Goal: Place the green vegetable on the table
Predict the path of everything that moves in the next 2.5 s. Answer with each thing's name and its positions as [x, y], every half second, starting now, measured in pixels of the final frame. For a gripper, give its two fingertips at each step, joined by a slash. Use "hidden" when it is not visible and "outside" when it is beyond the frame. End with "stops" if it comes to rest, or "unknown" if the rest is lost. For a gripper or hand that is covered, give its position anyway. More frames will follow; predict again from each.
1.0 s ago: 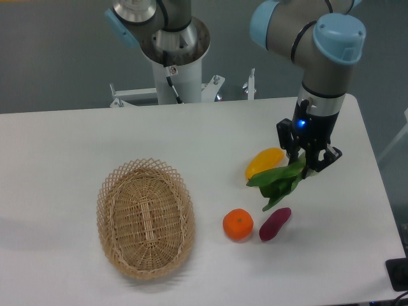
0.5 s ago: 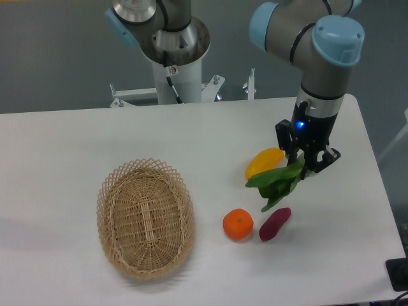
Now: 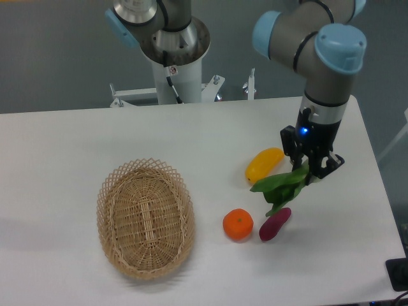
green leafy vegetable: [285, 186] [307, 194] [306, 189] [300, 188] stops
gripper: [308, 182]/[294, 172] [331, 193]/[319, 183] [330, 187]/[321, 177] [326, 191]/[308, 170] [338, 194]/[312, 173] [384, 174]/[350, 154]

